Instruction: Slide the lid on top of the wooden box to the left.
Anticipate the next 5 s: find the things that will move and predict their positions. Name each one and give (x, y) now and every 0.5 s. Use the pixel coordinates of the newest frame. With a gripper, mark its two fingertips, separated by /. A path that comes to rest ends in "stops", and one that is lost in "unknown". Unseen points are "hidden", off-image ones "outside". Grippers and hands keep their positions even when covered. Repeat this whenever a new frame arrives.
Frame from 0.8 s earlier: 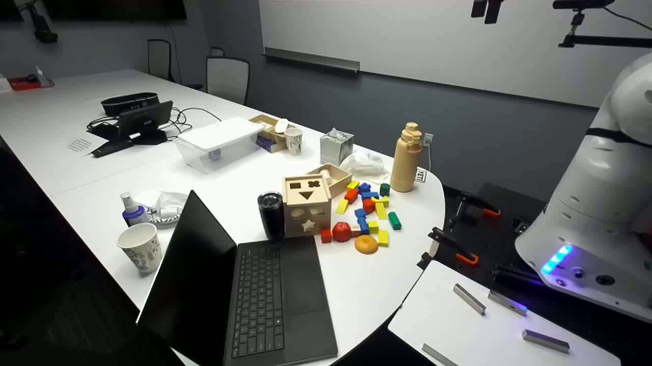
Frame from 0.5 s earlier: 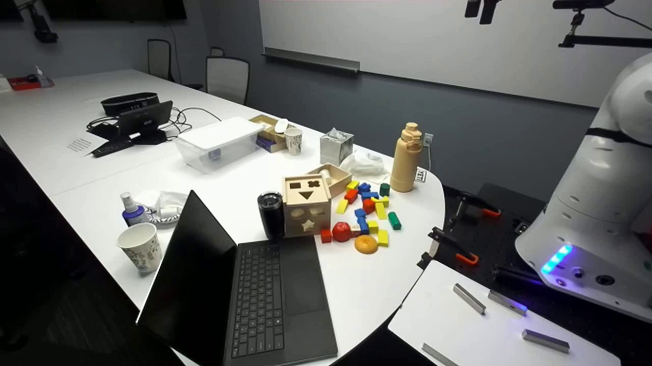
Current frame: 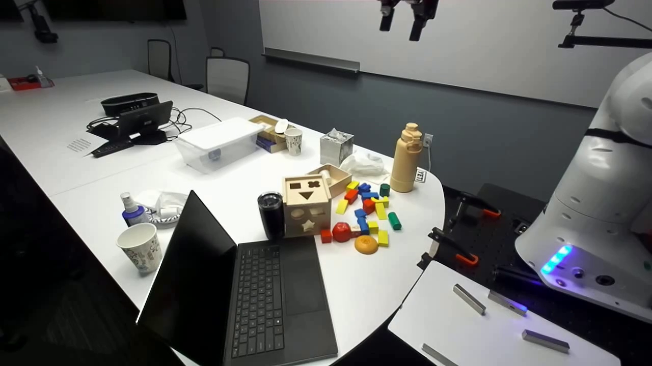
gripper: (409, 41)/(383, 31) (352, 91)/(315, 85) (327, 145)/(294, 136) (328, 182)/(302, 171) (328, 199)/(305, 187) (321, 193)/(300, 180) (326, 200)/(306, 189) (322, 203)/(301, 191) (321, 206)/(301, 194) stops

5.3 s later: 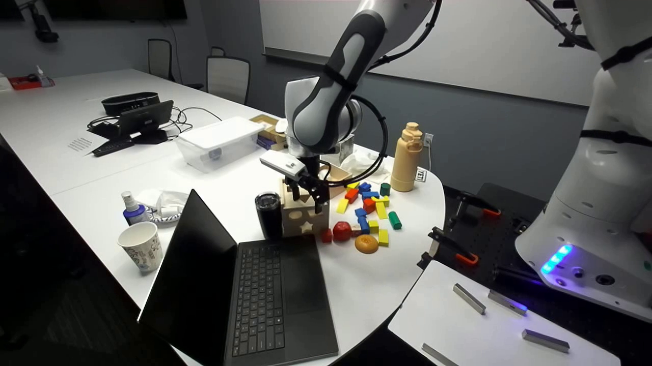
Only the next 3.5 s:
wooden lid with shape cutouts: (305, 194) (305, 195) (305, 196) (305, 205) stops
gripper: (317, 211)/(297, 200) (317, 213)/(295, 202) (317, 214)/(296, 204) (318, 226)/(295, 216) (317, 229)/(295, 218) (313, 234)/(289, 224) (310, 235)/(286, 225) (301, 208)/(273, 198)

